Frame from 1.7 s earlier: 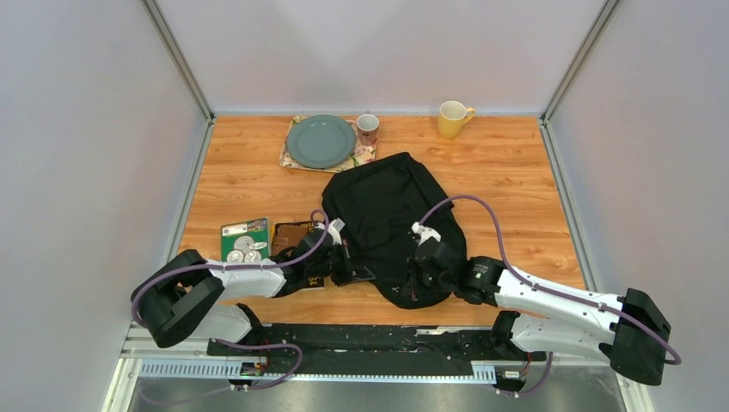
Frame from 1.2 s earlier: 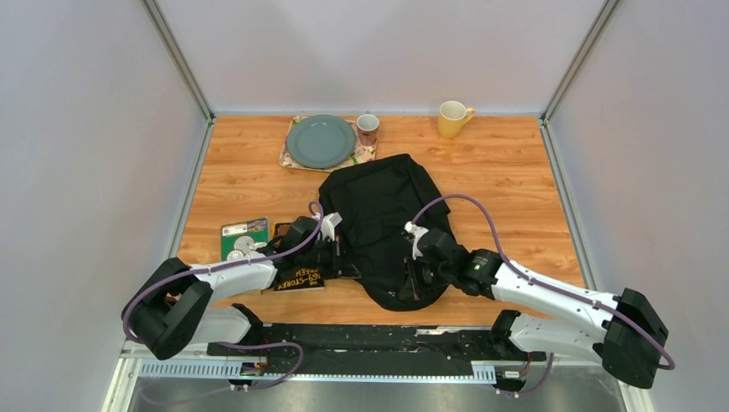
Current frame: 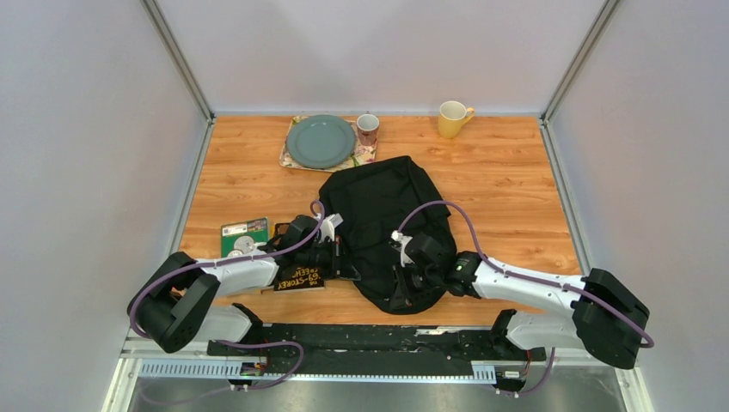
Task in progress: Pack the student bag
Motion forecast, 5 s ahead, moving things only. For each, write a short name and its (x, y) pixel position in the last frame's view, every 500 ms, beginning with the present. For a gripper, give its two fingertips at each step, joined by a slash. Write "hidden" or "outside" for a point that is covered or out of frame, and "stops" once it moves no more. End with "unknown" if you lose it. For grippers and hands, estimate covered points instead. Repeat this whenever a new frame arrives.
robot's left gripper: (359, 277)/(359, 277) (357, 276)/(357, 276) (354, 271)/(361, 271) (360, 289)/(373, 288) (359, 298)/(371, 292) (367, 295)/(367, 295) (354, 285)/(354, 285) (350, 282)/(350, 282) (341, 268)/(355, 267) (382, 261)/(398, 275) (398, 279)/(409, 300)
robot's right gripper: (391, 306)/(392, 306) (401, 299)/(402, 299) (405, 293)/(405, 292) (392, 311)/(392, 311) (384, 314)/(384, 314) (386, 308)/(386, 308) (403, 296)/(403, 296) (426, 283)/(426, 283) stops

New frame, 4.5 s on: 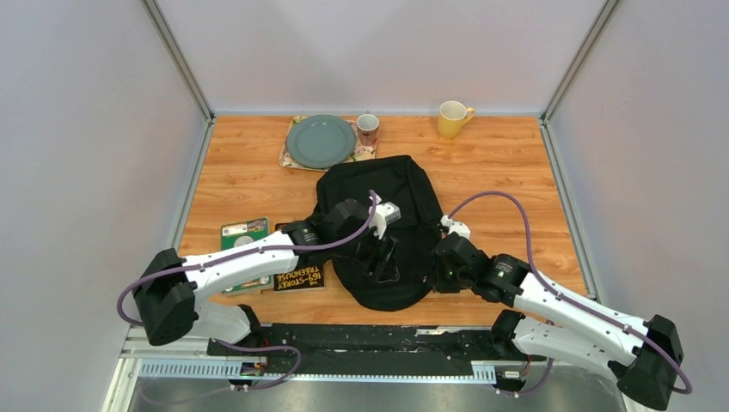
black backpack: (379, 230) (379, 230) (381, 231) (382, 232) (383, 231) (387, 229) (404, 226) (413, 225) stops
robot's left gripper: (382, 262)/(398, 276) (400, 279)/(411, 301) (409, 276)/(414, 294) (404, 288)/(404, 288) (396, 286)/(396, 286) (399, 282)/(399, 282) (392, 281)/(400, 300) (341, 239)/(360, 254) (241, 228)/(267, 221) (220, 264)/(243, 247) (220, 275)/(242, 257)
robot's right gripper: (429, 282)/(430, 282) (431, 282)/(431, 282) (430, 280)/(430, 280) (444, 267)/(444, 267) (452, 249)/(452, 249) (453, 234)/(453, 234) (473, 225)/(481, 231) (463, 210)/(486, 225) (388, 232)/(414, 235) (326, 257)/(352, 252) (289, 269)/(315, 266)

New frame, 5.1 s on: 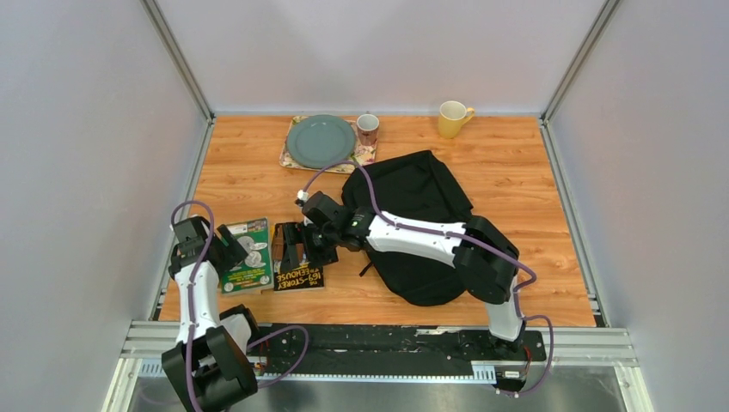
black backpack: (413, 225) (413, 225) (413, 225) (413, 225) (413, 225) (413, 225) (420, 224) (424, 223) stops
green coin book: (246, 256) (261, 251) (273, 247) (282, 237) (308, 209) (341, 228) (371, 257) (380, 261) (387, 262) (388, 249) (377, 211)
Treehouse paperback book: (298, 256) (311, 252) (322, 249) (326, 248) stops
brown leather wallet: (290, 241) hidden hidden hidden (326, 233) (326, 233) (326, 233) (326, 233) (326, 233) hidden (326, 233)
robot's left gripper: (221, 275)/(243, 256) (240, 270)/(258, 254) (250, 258)/(251, 257) (224, 241)/(243, 224) (241, 196)/(254, 183) (300, 217)/(308, 210) (332, 258)/(342, 251) (348, 276)/(361, 270) (370, 281)/(382, 276) (379, 268)/(383, 267) (363, 210)/(368, 211)
robot's right gripper: (283, 270)/(309, 266) (271, 273)/(296, 271) (291, 271)/(292, 271) (288, 255)/(289, 255) (310, 221)/(310, 221) (349, 241)/(350, 241) (381, 284)/(381, 284) (396, 288)/(396, 289) (394, 287)/(394, 287) (397, 289)/(400, 290) (401, 255)/(416, 260)

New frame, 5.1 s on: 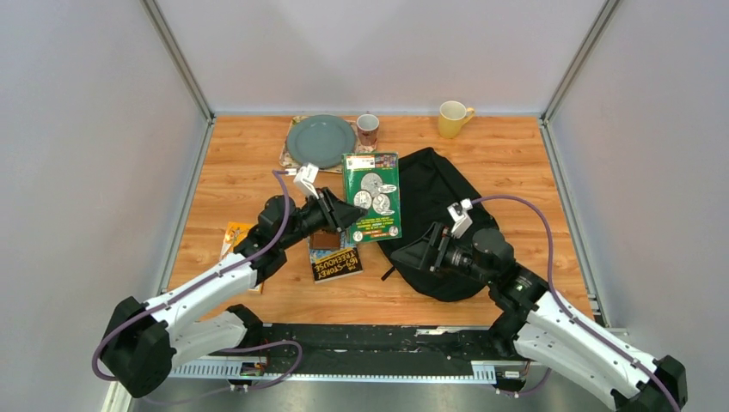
green coin book: (372, 198) (371, 178) (368, 179) (367, 175) (365, 177) (388, 185) (455, 191) (520, 199) (531, 210) (535, 217) (540, 226)
robot's left gripper: (363, 209)/(367, 209) (365, 193)/(367, 192) (364, 194)/(364, 192) (364, 190)/(364, 189) (362, 196)/(362, 195) (362, 197)/(362, 195) (359, 200)/(374, 201) (398, 232)/(417, 246) (434, 235)/(451, 251) (460, 263)/(473, 281) (461, 272)/(473, 291)
robot's right gripper: (392, 254)/(405, 259) (375, 235)/(383, 244) (370, 217)/(373, 223) (375, 205)/(378, 212) (379, 195)/(381, 202) (379, 198)/(379, 199) (419, 204)/(422, 205) (512, 216)/(518, 220) (526, 231)/(532, 235) (529, 236)/(535, 240) (534, 244)/(539, 249)

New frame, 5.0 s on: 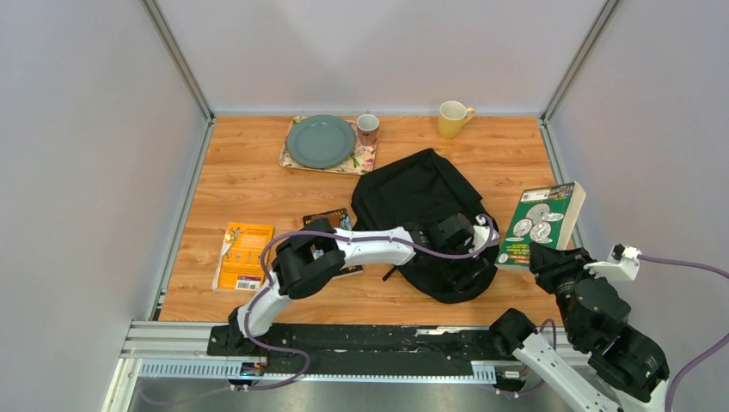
black backpack: (427, 224) (429, 225) (410, 223) stops
green coin book: (540, 226) (541, 230) (534, 233) (533, 234) (535, 237) (535, 237) (535, 237) (535, 237) (533, 238) (509, 243) (457, 253)
robot's left gripper: (461, 272)/(473, 291) (462, 275)/(462, 275) (423, 271)/(424, 272) (440, 258)/(450, 268) (446, 261)/(458, 268) (446, 257)/(461, 262) (455, 251)/(471, 257) (452, 257)/(466, 264) (458, 263)/(458, 263) (445, 213)/(445, 213) (447, 209)/(447, 209)
robot's right gripper: (534, 244)/(539, 249) (536, 247)/(541, 252) (529, 250)/(534, 255) (527, 251)/(532, 256) (530, 254)/(536, 259) (530, 254)/(536, 259) (530, 255)/(536, 259) (530, 254)/(535, 259) (529, 254)/(535, 259) (515, 257)/(520, 261) (462, 265)/(467, 268)

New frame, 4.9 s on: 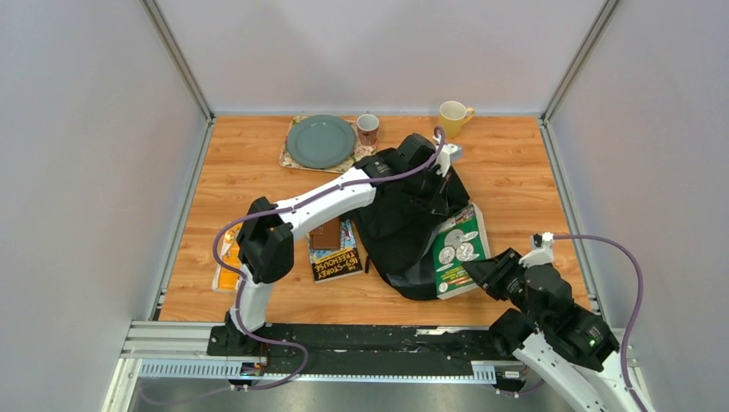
green coin book: (460, 252) (440, 265) (428, 256) (428, 256) (429, 256) (431, 256) (425, 256) (411, 247) (408, 225) (413, 222) (415, 226)
robot's left gripper: (447, 211)/(447, 211) (452, 206)/(454, 207) (416, 233)/(427, 242) (427, 245)/(438, 260) (422, 244)/(433, 257) (430, 246)/(430, 246) (437, 214)/(437, 214) (435, 214)/(435, 214) (431, 208)/(431, 208) (433, 214)/(433, 214) (434, 218)/(434, 218)
robot's right gripper: (465, 265)/(469, 268) (444, 277)/(448, 280) (439, 265)/(443, 269) (439, 265)/(443, 268) (440, 266)/(444, 269) (441, 266)/(445, 270) (434, 270)/(436, 274) (423, 260)/(424, 265) (422, 241)/(424, 246) (426, 232)/(430, 244) (432, 246)/(434, 251)

